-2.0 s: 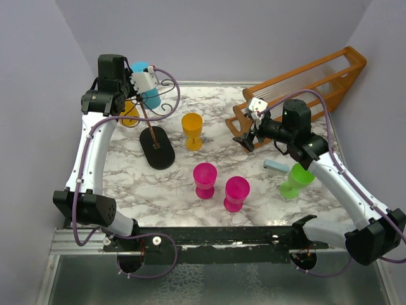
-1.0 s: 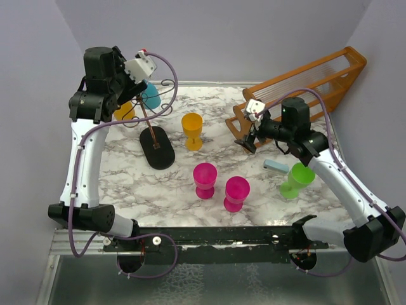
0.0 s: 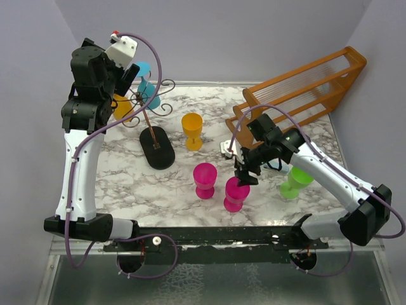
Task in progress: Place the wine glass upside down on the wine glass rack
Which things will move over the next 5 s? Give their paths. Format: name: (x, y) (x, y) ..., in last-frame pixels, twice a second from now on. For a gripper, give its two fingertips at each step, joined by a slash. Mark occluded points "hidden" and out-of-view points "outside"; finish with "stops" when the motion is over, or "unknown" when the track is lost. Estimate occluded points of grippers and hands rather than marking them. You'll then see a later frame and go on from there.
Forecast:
pink wine glass: (236, 193) (238, 193) (241, 182) (238, 151) (228, 119) (220, 101) (217, 95) (217, 95) (217, 97) (216, 99) (205, 98)
robot's left gripper: (89, 59)/(119, 74) (89, 59)/(119, 75) (91, 59)/(121, 75) (112, 59)/(140, 75) (142, 61)/(166, 76) (174, 80)/(185, 84) (187, 86)/(192, 88) (194, 91)/(196, 92) (195, 92)/(195, 92) (192, 90)/(193, 91) (177, 79)/(178, 79)
robot's right gripper: (237, 185)/(235, 168) (235, 182)/(235, 177) (240, 172)/(240, 171) (242, 139)/(242, 138) (235, 89)/(236, 87) (231, 82)/(232, 80) (229, 83)/(230, 82) (229, 82)/(230, 81) (230, 84)/(231, 82) (229, 96)/(239, 82) (248, 101)/(269, 75)

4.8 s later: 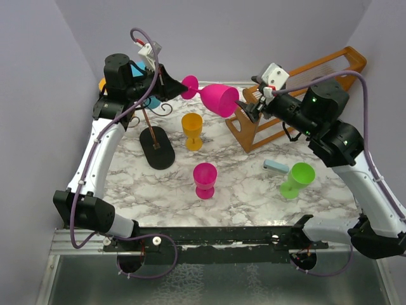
pink wine glass: (213, 97) (194, 99) (173, 113) (145, 138) (122, 153) (119, 142) (121, 133) (127, 128) (124, 126) (119, 128) (117, 132)
robot's left gripper: (187, 87)/(187, 87) (167, 75)/(167, 75) (147, 82)/(148, 83) (127, 107)/(127, 107) (105, 123)/(105, 123) (101, 112)/(101, 113) (109, 103)/(109, 103) (119, 99)/(119, 100) (113, 99)/(113, 99) (106, 101)/(106, 102) (104, 105)/(104, 106)
robot's right gripper: (236, 99)/(252, 77) (248, 114)/(265, 88) (233, 158)/(238, 133) (233, 158)/(238, 133) (234, 156)/(240, 132) stops

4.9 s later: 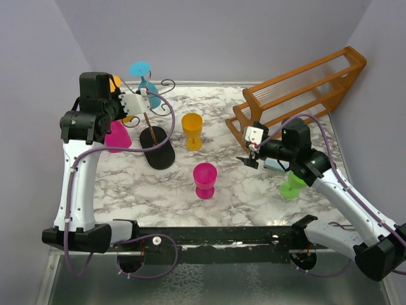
robot's left gripper: (104, 104)/(105, 105) (104, 107)/(104, 108) (109, 106)/(110, 107) (113, 108)/(115, 110) (117, 110)/(119, 116) (116, 101)/(123, 122) (102, 76)/(121, 104) (95, 65)/(125, 84) (111, 63)/(139, 83) (110, 63)/(137, 83) (111, 67)/(138, 87)
robot's right gripper: (236, 156)/(242, 133) (237, 156)/(242, 133) (237, 158)/(242, 134) (237, 158)/(242, 134) (237, 158)/(242, 135) (237, 158)/(242, 134) (233, 160)/(237, 137) (220, 154)/(221, 130) (205, 173)/(203, 153) (203, 172)/(202, 160) (203, 168)/(203, 167)

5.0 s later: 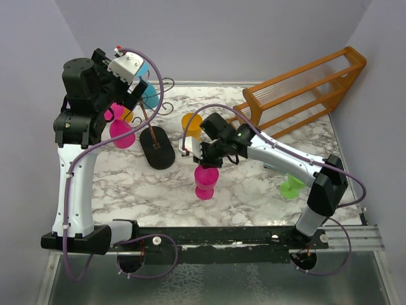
pink wine glass: (206, 181) (215, 156) (225, 131) (234, 106) (229, 96) (226, 94) (225, 96) (223, 100) (203, 78) (179, 54) (178, 63)
robot's left gripper: (111, 67)/(138, 87) (126, 69)/(150, 89) (143, 53)/(166, 70) (163, 57)/(181, 69) (185, 85)/(198, 92) (196, 95)/(200, 97) (199, 96)/(199, 96) (194, 93)/(195, 94) (169, 73)/(169, 73) (144, 52)/(145, 52) (152, 51)/(152, 51)
robot's right gripper: (203, 168)/(203, 167) (220, 151)/(221, 149) (249, 125)/(250, 124) (248, 94)/(249, 92) (243, 83)/(244, 82) (241, 81)/(242, 79) (239, 82)/(240, 81) (235, 95)/(249, 78) (246, 104)/(267, 78) (232, 163)/(234, 136) (233, 177)/(232, 150)

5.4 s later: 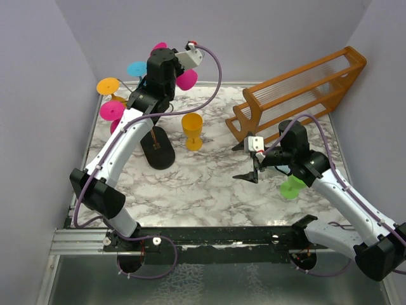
pink wine glass: (178, 70) (168, 82) (164, 89) (165, 98) (167, 104) (171, 106) (175, 105) (176, 99) (172, 94) (169, 97) (169, 100)
robot's left gripper: (157, 58)/(158, 59) (156, 71)/(156, 72) (152, 73)/(152, 74) (153, 81)/(153, 81) (155, 84)/(156, 85) (159, 85)/(160, 86) (164, 82)/(164, 83) (166, 79)/(167, 79) (161, 75)/(161, 75) (160, 80)/(160, 81) (161, 84)/(161, 85)

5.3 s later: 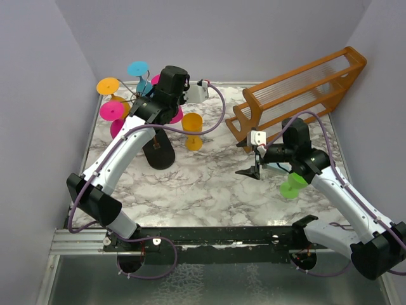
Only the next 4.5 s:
orange wine glass: (193, 131) (193, 131) (193, 131) (193, 131) (193, 132) (194, 133) (194, 134) (205, 130) (217, 111) (228, 72)
robot's left gripper: (161, 86)/(161, 87) (159, 82)/(161, 92) (157, 79)/(161, 92) (123, 57)/(145, 77) (96, 63)/(129, 79) (103, 67)/(134, 83) (110, 68)/(139, 85) (121, 64)/(149, 80) (146, 62)/(172, 75) (177, 57)/(196, 63)
robot's right gripper: (236, 171)/(237, 146) (236, 171)/(237, 146) (235, 171)/(236, 146) (222, 143)/(225, 120) (193, 122)/(200, 109) (193, 119)/(198, 111) (197, 121)/(198, 120) (207, 118)/(208, 117) (222, 97)/(223, 95) (240, 58)/(241, 57)

